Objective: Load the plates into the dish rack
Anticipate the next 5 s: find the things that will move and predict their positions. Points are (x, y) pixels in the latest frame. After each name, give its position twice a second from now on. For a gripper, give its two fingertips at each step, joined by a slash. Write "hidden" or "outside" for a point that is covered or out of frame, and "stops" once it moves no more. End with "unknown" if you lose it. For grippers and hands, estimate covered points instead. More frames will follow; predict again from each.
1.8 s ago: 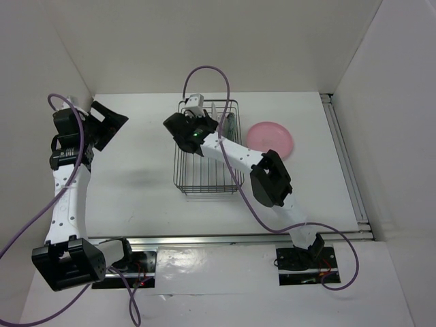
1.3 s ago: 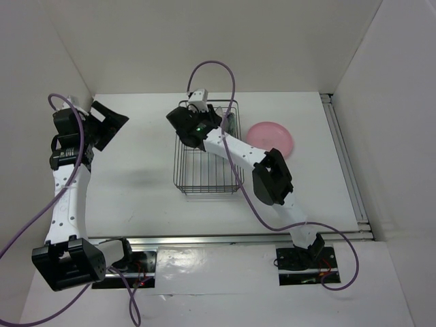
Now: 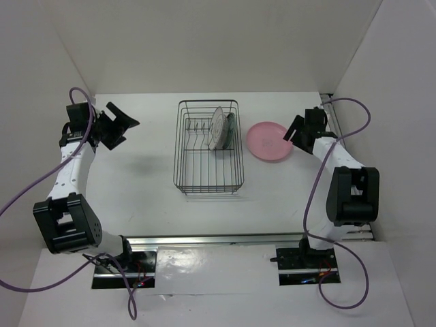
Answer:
pink plate: (270, 141) (270, 141) (268, 140) (266, 118) (264, 91) (243, 91) (223, 96) (205, 101) (205, 97) (199, 86) (205, 95)
robot's right gripper: (287, 138)/(302, 147) (284, 146)/(294, 151) (288, 149)/(288, 149) (295, 140)/(295, 140) (293, 96)/(293, 96) (251, 86)/(251, 86) (220, 96)/(220, 96) (214, 97)/(215, 97) (222, 93)/(222, 93) (218, 62)/(218, 62) (214, 92)/(214, 92)

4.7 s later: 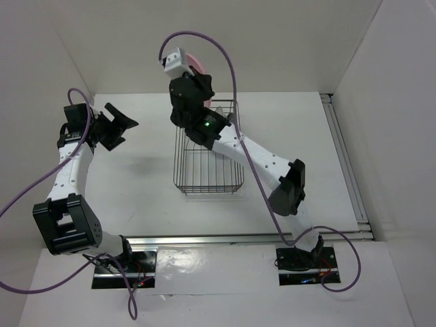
pink plate: (197, 82) (209, 101) (212, 103) (211, 106) (209, 109) (208, 111) (207, 115) (208, 119) (208, 121) (208, 125) (208, 125)
robot's right gripper: (209, 75)/(209, 75) (218, 91)/(218, 91) (218, 97)/(218, 97) (216, 96)/(217, 96) (214, 101)/(214, 101) (212, 104)/(212, 104) (210, 105)/(210, 105) (209, 106)/(211, 105) (210, 106)/(212, 105) stops

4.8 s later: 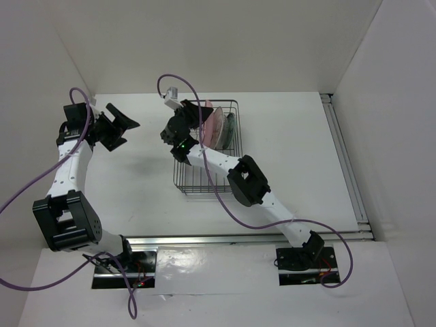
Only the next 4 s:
robot's left gripper: (126, 139)/(138, 124) (126, 139)/(138, 124) (126, 139)/(138, 124) (126, 139)/(138, 124) (125, 140)/(137, 124) (122, 138)/(135, 123) (124, 126)/(137, 115) (100, 130)/(114, 114) (99, 131)/(113, 115)
robot's right gripper: (209, 109)/(212, 108) (210, 112)/(212, 111) (207, 113)/(215, 109) (201, 117)/(209, 112) (186, 112)/(198, 106) (196, 79)/(223, 73) (274, 70)/(303, 68) (320, 96)/(342, 108) (316, 97)/(336, 109)

